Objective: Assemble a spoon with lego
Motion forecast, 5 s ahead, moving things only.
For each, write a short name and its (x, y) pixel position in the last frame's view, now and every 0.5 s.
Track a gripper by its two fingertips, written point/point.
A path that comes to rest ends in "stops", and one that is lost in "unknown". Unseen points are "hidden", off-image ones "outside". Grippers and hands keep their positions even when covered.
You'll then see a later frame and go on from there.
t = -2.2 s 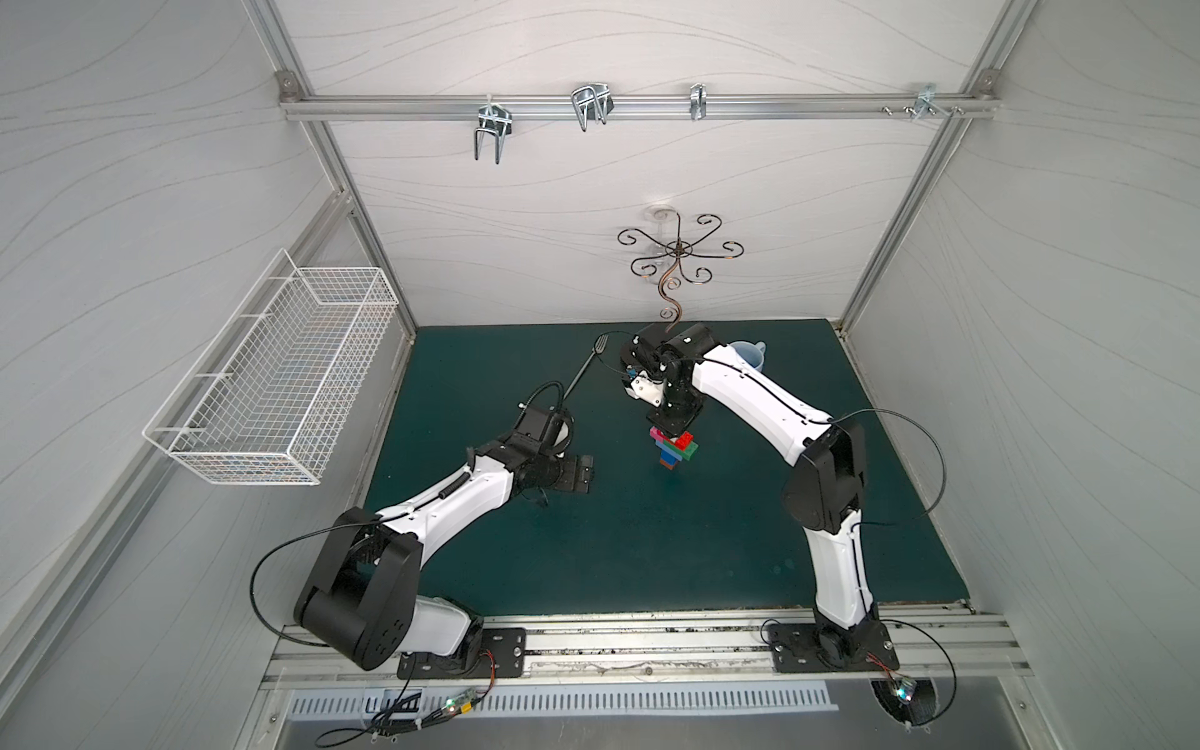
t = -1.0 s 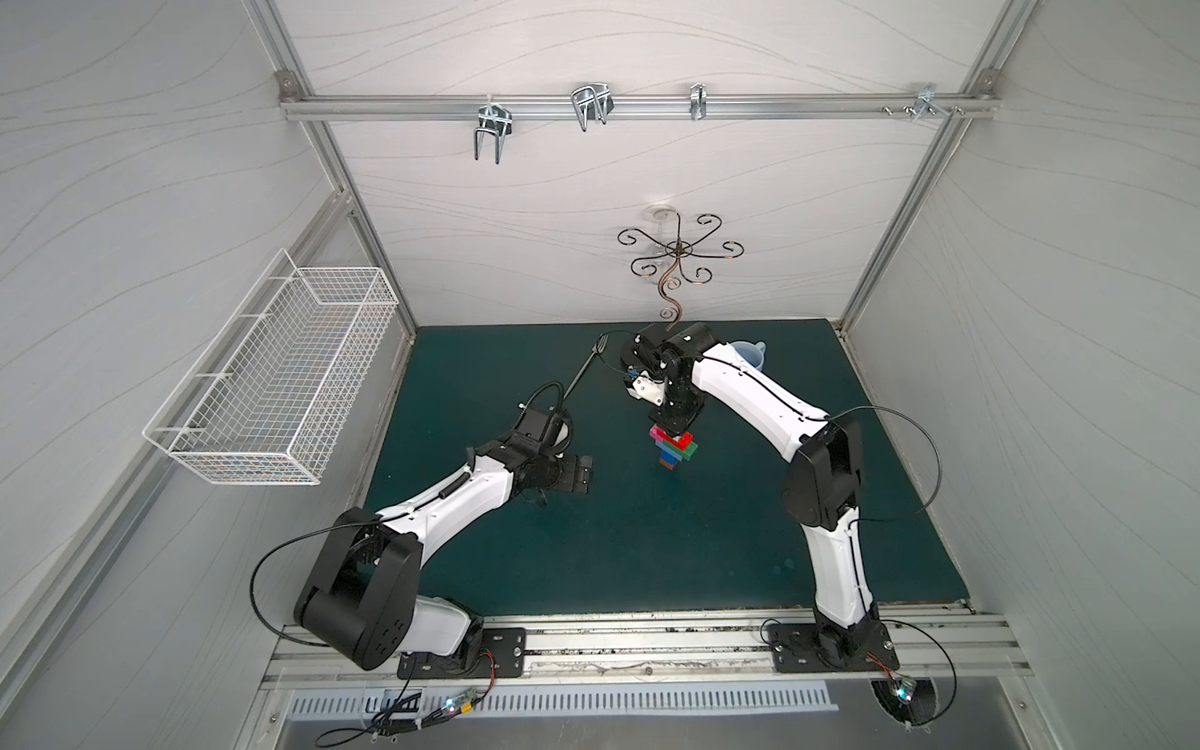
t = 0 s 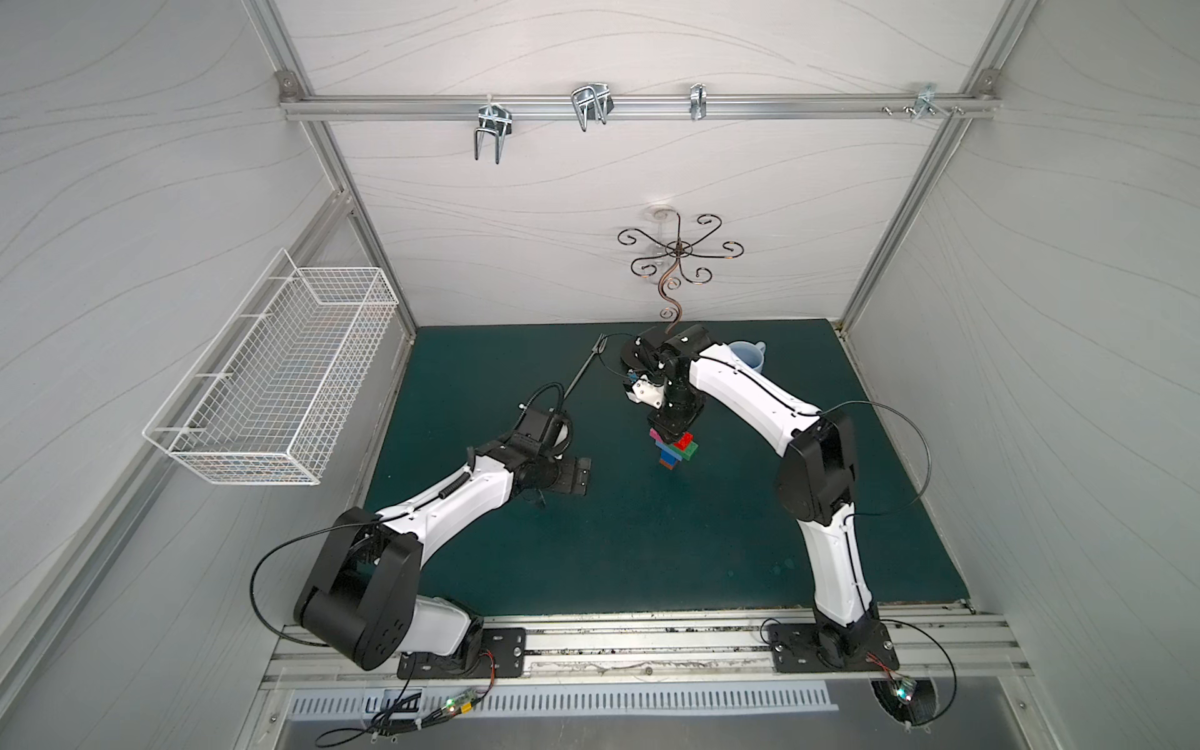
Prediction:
multicolored lego spoon: (673, 444) (657, 432) (642, 419) (623, 419) (608, 431) (601, 446) (610, 448) (623, 442) (627, 447) (634, 454) (634, 454)
left gripper: (589, 484)/(591, 469) (590, 464)/(591, 449) (590, 445)/(592, 430) (591, 438)/(593, 424) (591, 440)/(593, 427) (588, 444)/(590, 431) (591, 440)/(588, 426) (600, 430)/(590, 415) (617, 441)/(609, 427) (632, 463)/(630, 452) (539, 450)/(539, 433)
right gripper: (664, 437)/(675, 442) (658, 420)/(666, 431) (653, 404)/(656, 419) (637, 408)/(639, 423) (621, 422)/(623, 436) (611, 433)/(616, 446) (613, 422)/(616, 436) (626, 401)/(621, 416) (661, 402)/(657, 419) (703, 411)/(701, 426) (760, 444)/(756, 461)

